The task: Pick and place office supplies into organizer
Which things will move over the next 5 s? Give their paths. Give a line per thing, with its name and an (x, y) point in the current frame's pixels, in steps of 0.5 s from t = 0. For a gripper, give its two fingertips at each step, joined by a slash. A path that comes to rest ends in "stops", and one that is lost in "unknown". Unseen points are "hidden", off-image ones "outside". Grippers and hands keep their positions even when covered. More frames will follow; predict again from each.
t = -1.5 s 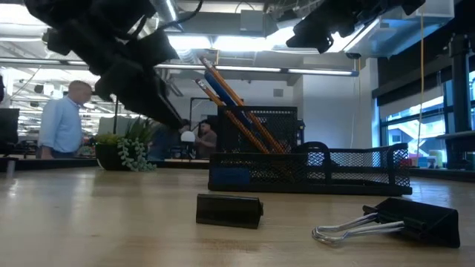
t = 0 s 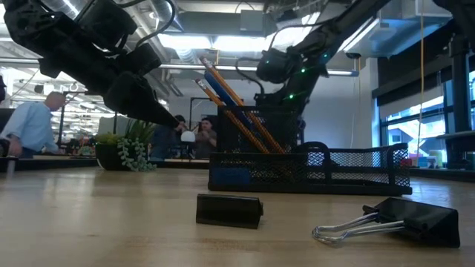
robot's right gripper: (267, 152)/(273, 151) (273, 165)/(280, 163) (273, 165)/(280, 164) (272, 166)/(281, 165) (272, 166)/(282, 165) (274, 174)/(283, 172) (277, 176)/(287, 174) (279, 176)/(288, 175) (282, 176)/(287, 175) (283, 170)/(289, 169) (279, 136)/(283, 137)

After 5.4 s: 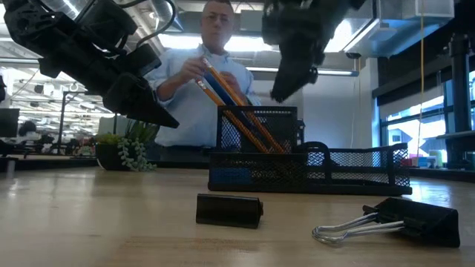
black binder clip: (277, 96) (263, 78) (256, 98) (258, 125) (263, 140) (266, 152) (267, 162) (269, 173) stops
black mesh desk organizer: (300, 157) (300, 157) (300, 157) (297, 157) (293, 157) (291, 157) stops
robot's right gripper: (275, 95)/(277, 101) (269, 50)/(268, 65) (260, 105)/(260, 114) (265, 143)/(266, 146) (265, 148)/(266, 148) (264, 147)/(267, 148) (263, 147)/(267, 148) (275, 105)/(274, 113) (314, 58)/(293, 89) (310, 28)/(286, 57) outside/(293, 28)

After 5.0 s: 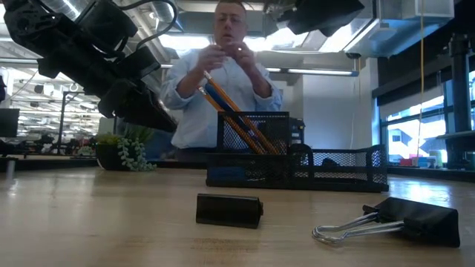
robot's right gripper: outside/(293, 28) (354, 17)/(313, 56) (400, 110)/(348, 131) (403, 111)/(347, 130) outside/(375, 139) outside/(387, 206) outside/(380, 202) outside/(379, 202) outside/(363, 199) outside/(374, 202) outside/(380, 207)

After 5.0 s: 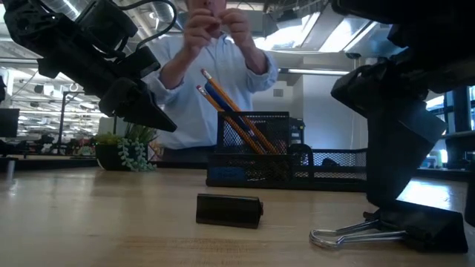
black binder clip: (404, 228) (404, 228) (404, 228) (403, 227) (329, 150) (265, 110) (258, 126) (266, 138) (266, 139) (266, 140) (263, 162)
robot's right gripper: outside/(380, 207) (474, 258)/(371, 218) (461, 261)/(382, 225) (448, 254)/(384, 225) (382, 185)/(351, 175) (274, 113)/(276, 112) (265, 127)/(269, 126) (270, 143)/(275, 141) stops

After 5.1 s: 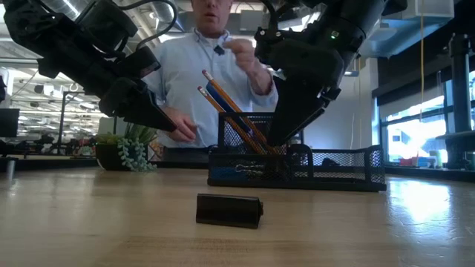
robot's left gripper: (176, 128)/(175, 129) (176, 128)/(175, 129) (174, 127)/(170, 127) (172, 127)/(168, 127) (172, 127)/(168, 127) (171, 128)/(167, 128) (170, 130)/(166, 130) (169, 132)/(165, 132) stops
robot's right gripper: (269, 145)/(277, 144) (256, 87)/(244, 91) (288, 37)/(244, 58) (276, 28)/(228, 50) (275, 75)/(203, 87) (283, 176)/(196, 170) (273, 186)/(190, 174) (271, 229)/(189, 213) (270, 229)/(191, 214) (274, 231)/(195, 217) (263, 230)/(212, 221)

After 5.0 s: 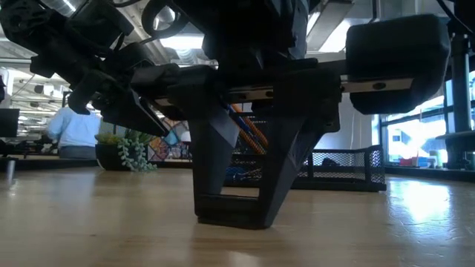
black binder clip: (229, 211) (224, 141) (239, 139) (243, 147) (246, 153) (249, 158) (253, 163) (257, 168) stops
robot's left gripper: (167, 134)/(163, 134) (167, 134)/(163, 134) (167, 134)/(163, 134) (167, 134)/(163, 134) (167, 134)/(163, 134) (167, 134)/(163, 134) (167, 134)/(163, 134) (167, 133)/(163, 134) (176, 122)/(172, 122) stops
robot's right gripper: (263, 230)/(212, 221) (232, 156)/(212, 146) (237, 147)/(232, 136) (243, 155)/(238, 144) (244, 155)/(240, 144) (246, 158)/(239, 143) (241, 123)/(233, 111) (414, 72)/(376, 73) outside outside outside

